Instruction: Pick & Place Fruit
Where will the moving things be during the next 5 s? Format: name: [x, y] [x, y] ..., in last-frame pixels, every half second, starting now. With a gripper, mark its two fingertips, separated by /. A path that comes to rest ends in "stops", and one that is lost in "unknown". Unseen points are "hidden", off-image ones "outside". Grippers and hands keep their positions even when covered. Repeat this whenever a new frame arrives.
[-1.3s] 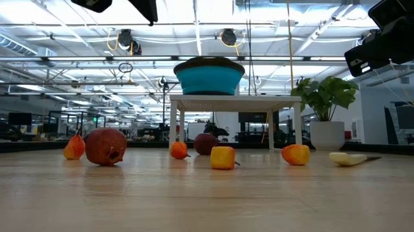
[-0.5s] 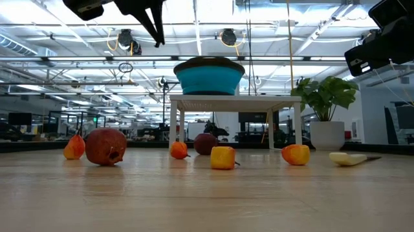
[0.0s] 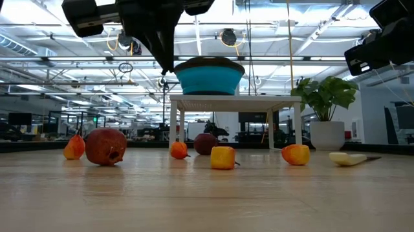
robot's left gripper: [169, 73]/[170, 73] [176, 79]/[176, 79] [178, 78]/[187, 75] [168, 82]/[199, 70] [195, 73]/[227, 53] [179, 80]/[211, 65] [138, 88]/[176, 79] [108, 106]/[150, 104] [88, 122]/[133, 123] [75, 119]/[118, 123] [75, 132]/[118, 136]

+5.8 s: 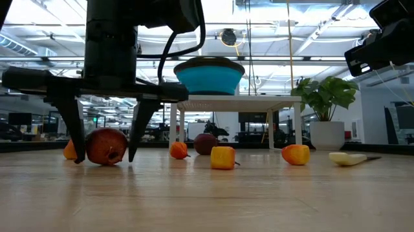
red pomegranate: [107, 146] [108, 146] [109, 146] [110, 146] [116, 145] [127, 144] [144, 137] [171, 115] [200, 84] [219, 58] [235, 36]
robot's left gripper: [75, 160]/[119, 160] [78, 160]/[121, 159] [85, 160]/[118, 159] [85, 160]/[118, 159] [90, 159]/[123, 157] [104, 159]/[136, 156] [126, 153]/[156, 148] [156, 132]/[183, 126] [193, 99]/[216, 89] [211, 75]/[232, 63] [230, 46]/[250, 34]

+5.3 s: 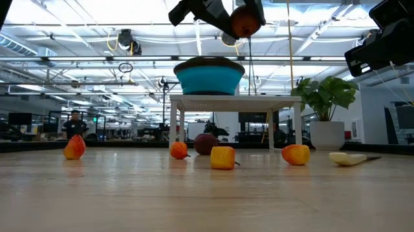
red pomegranate: [245, 21] hidden hidden hidden [212, 36] [200, 54] [196, 58] hidden hidden hidden hidden
robot's left gripper: [242, 33]/[262, 21] [254, 12]/outside outside [232, 6]/outside [216, 44]/[226, 37] [195, 66]/[206, 60] [195, 66]/[206, 60] [195, 66]/[205, 60] [200, 76]/[210, 70] stops

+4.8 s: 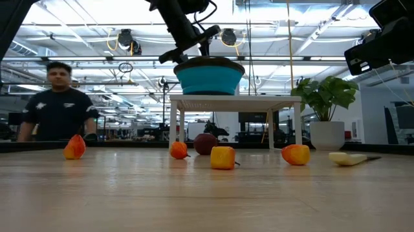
robot's left gripper: [198, 76]/[211, 70] [197, 63]/[212, 52] [195, 24]/[205, 13] [199, 2]/outside outside [187, 28]/[187, 27] [177, 55]/[183, 51] [184, 64]/[197, 57] [182, 85]/[209, 77] [197, 86]/[232, 75] [202, 99]/[236, 91]

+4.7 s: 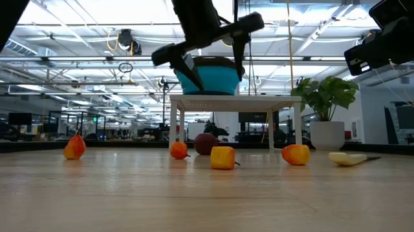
dark purple plum: [206, 144] [206, 144] [206, 144] [206, 144] [206, 144] [206, 144] [206, 144] [206, 144] [206, 144] [208, 144] [216, 143]
robot's left gripper: [205, 90]/[239, 79] [201, 108]/[234, 103] [194, 118]/[226, 120] [197, 113]/[226, 120] [203, 109]/[227, 120] [213, 114]/[235, 124] [213, 117]/[233, 128] [210, 124]/[229, 136] [209, 128]/[228, 139] [199, 141]/[217, 154] [212, 142]/[229, 151]

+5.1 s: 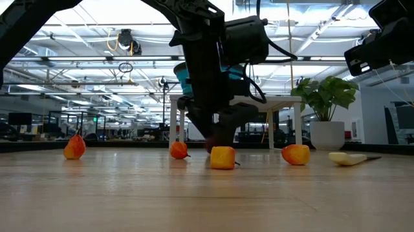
dark purple plum: [217, 143] [220, 137] [227, 118] [254, 48] [270, 6] hidden hidden hidden hidden [208, 30] [198, 48]
robot's left gripper: [213, 142]/[228, 151] [215, 145]/[227, 151] [220, 124]/[232, 127] [232, 73]/[245, 66] outside outside outside outside outside [207, 35]/[216, 30] [195, 58]/[203, 56]

